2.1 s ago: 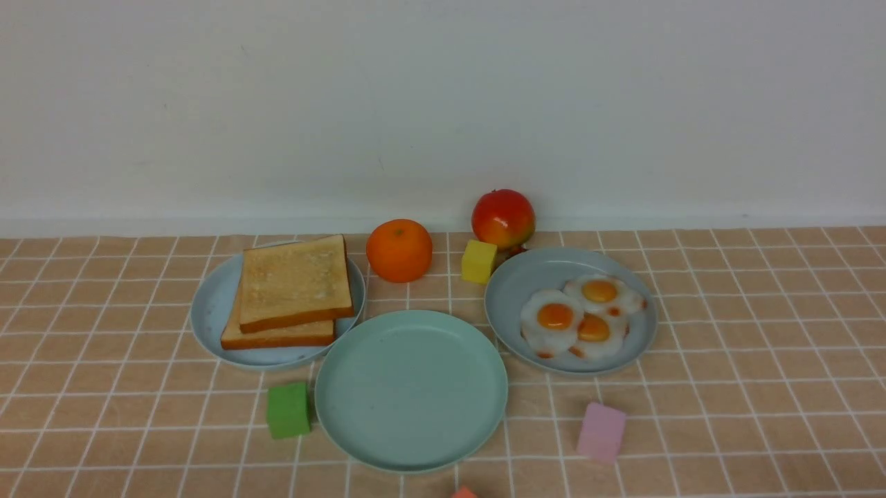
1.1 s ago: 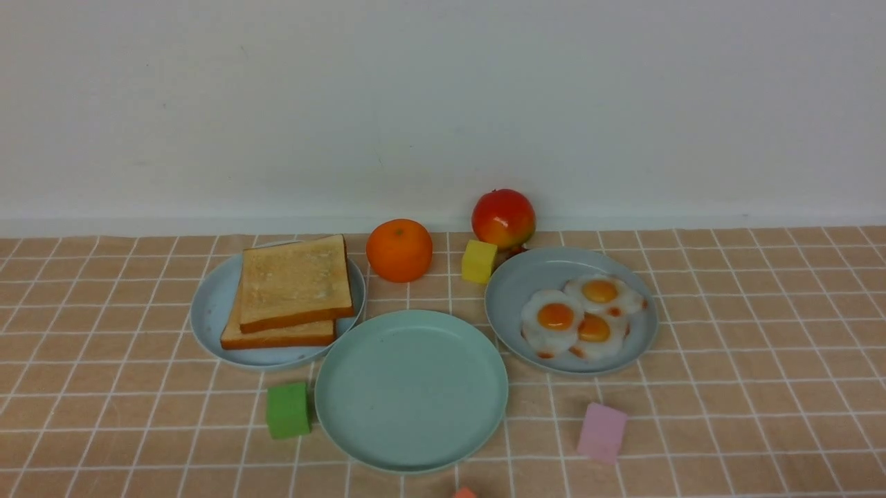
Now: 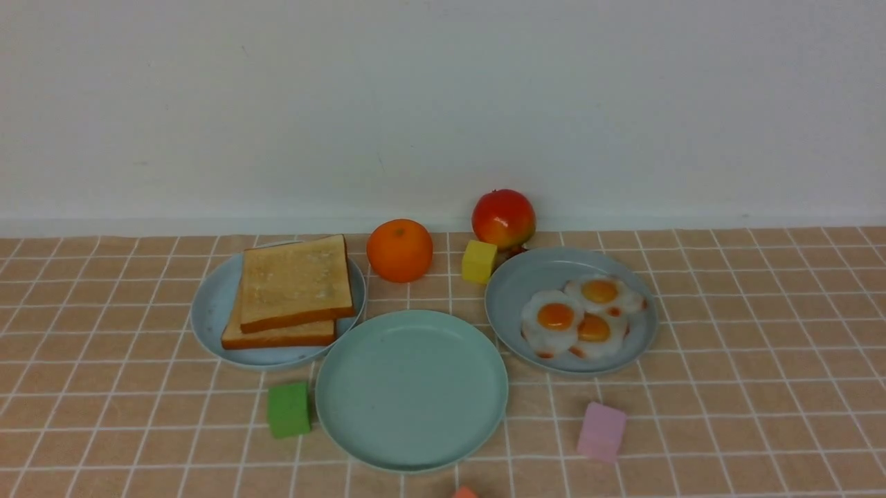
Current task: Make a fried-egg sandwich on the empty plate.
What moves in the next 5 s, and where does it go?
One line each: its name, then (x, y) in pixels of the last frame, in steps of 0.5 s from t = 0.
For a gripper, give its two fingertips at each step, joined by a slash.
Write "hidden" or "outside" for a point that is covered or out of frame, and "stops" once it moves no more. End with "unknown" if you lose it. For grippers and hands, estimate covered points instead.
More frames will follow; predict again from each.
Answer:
toast slice: (295, 284) (295, 284) (295, 284) (295, 284) (295, 284) (295, 284) (352, 260) (397, 360) (401, 357) (400, 376) (400, 376)
robot's left gripper: outside outside (183, 279)/(210, 264) (209, 295)/(233, 279) (234, 312)/(256, 298) (249, 309)/(250, 308) (295, 281)/(296, 281) (342, 382)/(343, 382) (344, 377)/(349, 375) (319, 345)/(355, 330) (288, 249)/(314, 243)
robot's right gripper: outside outside (795, 347)/(829, 346) (760, 380)/(791, 375) (759, 380)/(790, 376) (761, 386)/(792, 381) (763, 390)/(794, 385) (763, 390)/(794, 385) (768, 386)/(799, 380) (753, 316)/(785, 312) (679, 268)/(722, 267)

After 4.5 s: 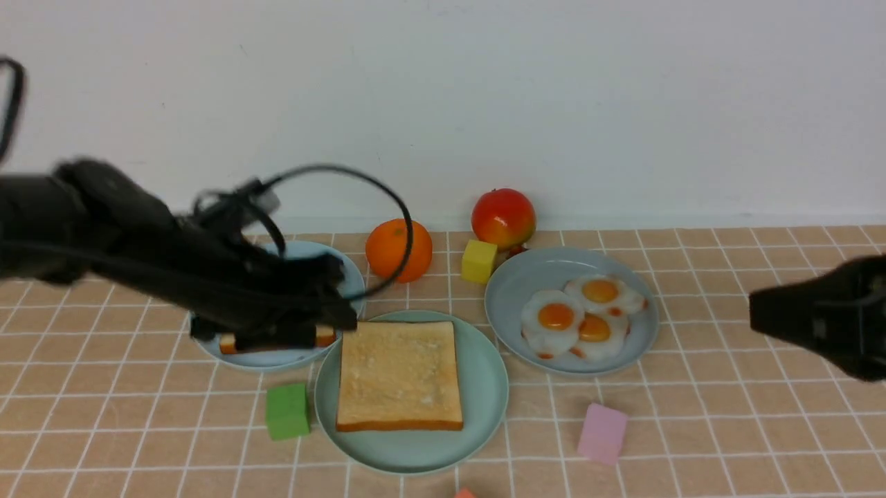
fried egg: (551, 322) (551, 322) (551, 322) (551, 322) (550, 322) (553, 320) (495, 310) (440, 319) (415, 342) (395, 361) (395, 361)
robot's left gripper: (319, 345)/(355, 330) (288, 249)/(314, 243) (379, 361)/(385, 364) (369, 363)/(369, 363) (366, 367)/(366, 367) (360, 369)/(360, 369) (312, 392)/(312, 392) (271, 383)/(272, 384) (266, 379)/(269, 380) (255, 316)/(256, 316) (211, 281)/(220, 276)
robot's right gripper: (753, 316)/(785, 312) (679, 268)/(722, 267) (594, 293)/(635, 305) (560, 301)/(595, 312) (560, 321)/(590, 335) (578, 331)/(580, 332) (577, 276)/(579, 276) (421, 329)/(424, 329) (422, 304)/(466, 305) (660, 176)/(661, 175) (820, 411)/(820, 411)

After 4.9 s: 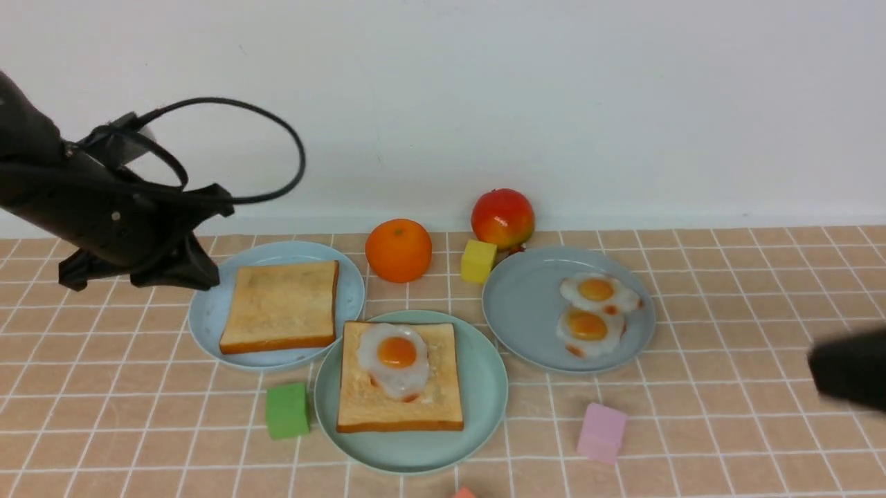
toast slice: (281, 306) (281, 306) (279, 294) (370, 314) (403, 349) (397, 362) stops
robot's left gripper: (213, 278)/(216, 277) (219, 316)/(247, 306) (236, 321)/(239, 320) (313, 308)/(315, 307) (359, 373)/(363, 372) (326, 392)/(355, 383) (294, 316)/(324, 311) outside outside outside outside
robot's right gripper: (818, 369)/(818, 369) (806, 452)/(806, 451) (805, 454)/(806, 451) (805, 455)/(806, 451) (805, 456)/(806, 449) (816, 451)/(820, 442) outside outside outside outside outside

